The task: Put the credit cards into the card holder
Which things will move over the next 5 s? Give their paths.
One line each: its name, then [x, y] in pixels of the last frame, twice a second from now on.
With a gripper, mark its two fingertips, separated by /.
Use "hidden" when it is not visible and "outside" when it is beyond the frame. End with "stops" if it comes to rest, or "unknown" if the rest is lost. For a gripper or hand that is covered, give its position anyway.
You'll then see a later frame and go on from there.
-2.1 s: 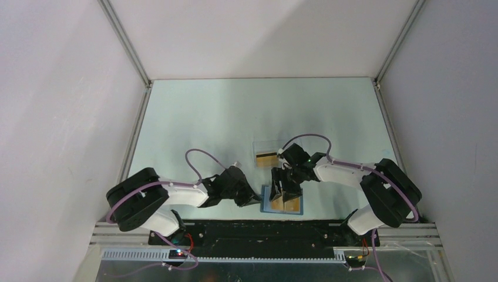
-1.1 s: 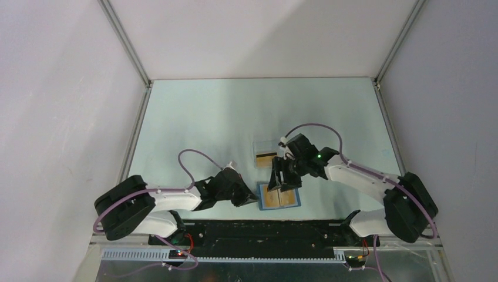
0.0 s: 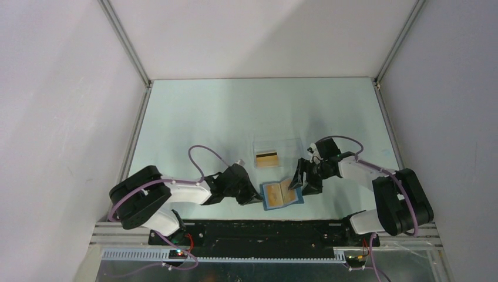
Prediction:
blue card holder: [282, 193] [278, 192] [275, 193] [273, 194] [273, 193] [273, 194] stops
robot's left gripper: [262, 199]/[262, 199] [263, 199]/[263, 199] [263, 199]/[263, 199] [257, 195]/[261, 194] [248, 197]/[257, 192] [254, 198]/[261, 194] [255, 197]/[262, 193] [259, 195]/[262, 193] [260, 195]/[260, 195] [257, 199]/[257, 199] [240, 202]/[244, 202]
robot's right gripper: [289, 188]/[300, 193] [285, 186]/[290, 188] [271, 199]/[277, 201] [267, 195]/[279, 197] [281, 191]/[289, 193] [278, 196]/[281, 197] [275, 197]/[278, 197] stops

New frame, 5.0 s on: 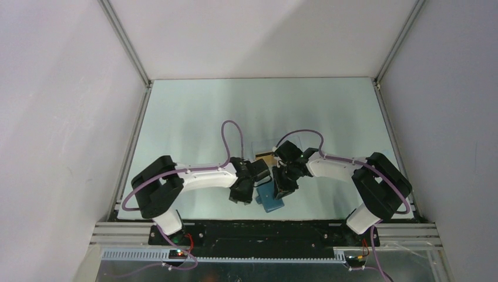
robot's left gripper: [238, 201]/[245, 203] [243, 199]/[254, 200] [248, 204]/[261, 206] [248, 202]/[259, 203] [252, 197]/[256, 197] [252, 198]/[260, 197] [249, 197]/[252, 196] [256, 198]/[257, 197] [262, 196]/[262, 196] [262, 196]/[262, 196] [257, 190]/[258, 189]

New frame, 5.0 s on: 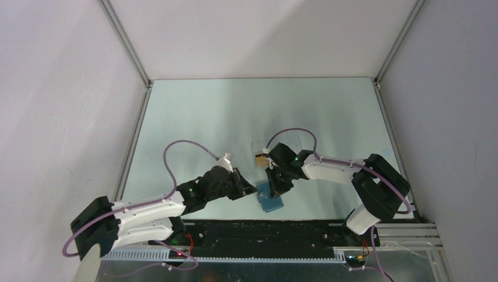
robot's left gripper: [255, 189]/[256, 189] [255, 193]/[255, 193] [262, 194]/[262, 194] [262, 195]/[262, 195] [260, 195]/[260, 195] [260, 195]/[260, 195] [258, 194]/[261, 194] [255, 192]/[257, 191] [251, 199]/[252, 199] [253, 201]/[253, 201] [256, 199]/[256, 199]

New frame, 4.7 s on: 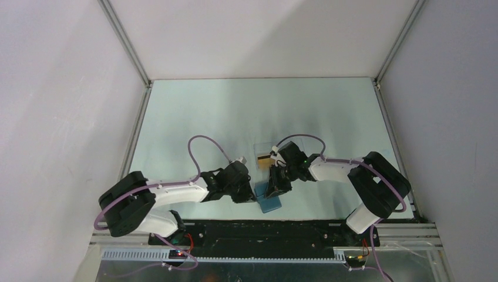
robot's left gripper: [256, 199]/[256, 199] [256, 199]/[256, 199] [254, 195]/[257, 194] [255, 195]/[257, 194] [263, 192]/[263, 192] [262, 191]/[263, 191] stops

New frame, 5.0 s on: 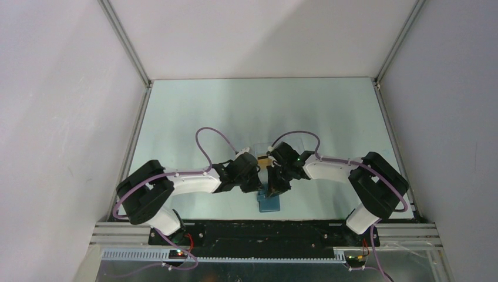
robot's left gripper: [263, 188]/[263, 188] [263, 188]/[263, 188] [264, 187]/[264, 187] [265, 187]/[265, 187] [263, 187]/[264, 187] [254, 192]/[257, 191] [255, 197]/[259, 196] [268, 195]/[269, 195] [270, 197]/[271, 197] stops
robot's right gripper: [268, 198]/[268, 198] [269, 198]/[269, 198] [270, 198]/[270, 198] [269, 194]/[273, 194] [271, 194]/[272, 194] [272, 194]/[277, 194] [280, 188]/[290, 189] [281, 193]/[288, 194] [276, 194]/[282, 195] [276, 194]/[278, 195] [276, 195]/[278, 195]

